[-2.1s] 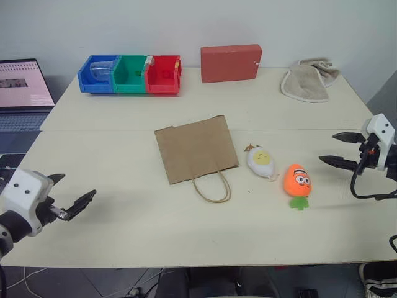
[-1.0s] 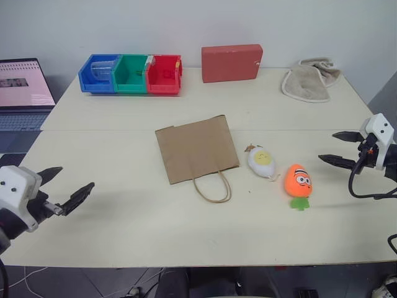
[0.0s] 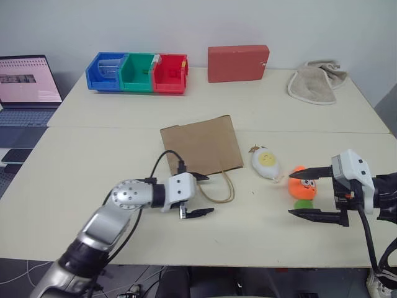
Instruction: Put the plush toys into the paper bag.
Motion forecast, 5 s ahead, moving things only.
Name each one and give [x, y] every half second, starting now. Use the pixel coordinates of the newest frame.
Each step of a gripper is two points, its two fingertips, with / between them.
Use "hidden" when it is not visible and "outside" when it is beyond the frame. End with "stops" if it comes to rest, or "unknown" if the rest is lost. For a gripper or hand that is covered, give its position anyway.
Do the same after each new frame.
brown paper bag: [199, 150] [200, 149] [202, 149] [203, 148] [203, 147] [204, 145] stops
left gripper: [210, 178]/[214, 209] [217, 179]/[220, 201] [221, 179]/[224, 191] [225, 179]/[227, 181] [230, 159]/[231, 161] [227, 136]/[228, 138] [223, 115]/[225, 118] [224, 115]/[225, 117] [224, 123]/[226, 125] [225, 129]/[227, 132] [226, 135]/[228, 138]
right gripper: [288, 176]/[288, 211] [285, 179]/[283, 211] [283, 179]/[280, 207] [281, 179]/[276, 202] [228, 175]/[227, 177] [215, 167]/[215, 169] [211, 163]/[211, 166] [210, 164]/[210, 166] [219, 166]/[219, 168] [244, 164]/[243, 169] [268, 163]/[268, 169]

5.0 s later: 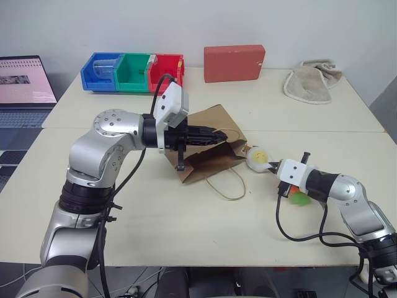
fried egg plush toy: [259, 160] [248, 159] [220, 161] [204, 153] [199, 152] stops
orange carrot plush toy: [299, 183] [299, 182] [297, 186] [299, 186] [301, 185] [301, 185] [301, 185] [301, 185] [283, 180] [255, 172] [229, 163]
right gripper: [268, 163]/[268, 169] [259, 161]/[260, 166] [233, 161]/[235, 168] [212, 154]/[213, 160] [203, 154]/[199, 163] [219, 154]/[208, 169] [261, 165]/[249, 184] [302, 176]/[291, 200] [293, 174]/[284, 195] [263, 166]/[259, 183] [236, 159]/[236, 170]

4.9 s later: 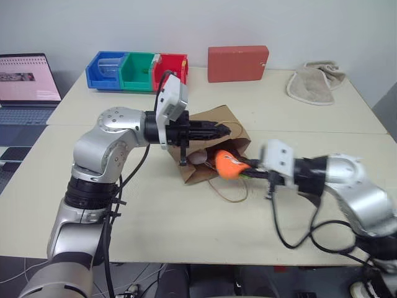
brown paper bag: [208, 144] [208, 143] [207, 143] [206, 142] [204, 142] [204, 142] [208, 140] [232, 133] [233, 141] stops
fried egg plush toy: [197, 152] [197, 152] [197, 152] [197, 152] [197, 152] [197, 152] [203, 151] [234, 147] [228, 149] stops
orange carrot plush toy: [231, 166] [219, 150] [216, 150] [219, 150] [219, 149] [218, 149] [222, 145] [246, 125] [243, 133] stops
left gripper: [230, 130]/[231, 132] [230, 126]/[231, 128] [230, 126]/[231, 129] [231, 119]/[232, 121] [231, 115]/[233, 117] [231, 116]/[232, 118] [230, 110]/[231, 112] [228, 77]/[230, 79] [226, 76]/[231, 85] [192, 90]/[205, 113] [192, 130]/[206, 153]
right gripper: [239, 160]/[239, 173] [223, 153]/[223, 160] [221, 144]/[210, 159] [221, 139]/[218, 166] [234, 153]/[229, 174] [239, 165]/[236, 174] [249, 162]/[248, 164] [282, 114]/[280, 117] [274, 103]/[274, 106] [307, 93]/[293, 113] [287, 124]/[283, 160]

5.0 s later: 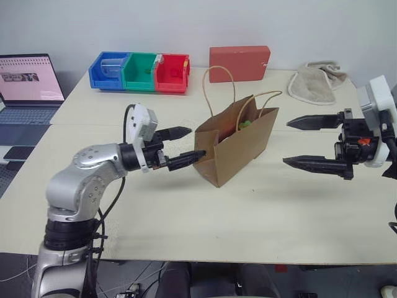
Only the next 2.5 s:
brown paper bag: [233, 142] [233, 142] [236, 143] [238, 145] [245, 153] [255, 163]
left gripper: [192, 130]/[206, 153] [196, 133]/[212, 152] [208, 140]/[228, 161] [213, 140]/[223, 149] [219, 145]/[222, 148] [225, 148]/[226, 151]
right gripper: [287, 124]/[283, 160] [283, 131]/[281, 167] [280, 139]/[277, 177] [277, 141]/[273, 179] [294, 143]/[286, 182] [321, 147]/[310, 187]

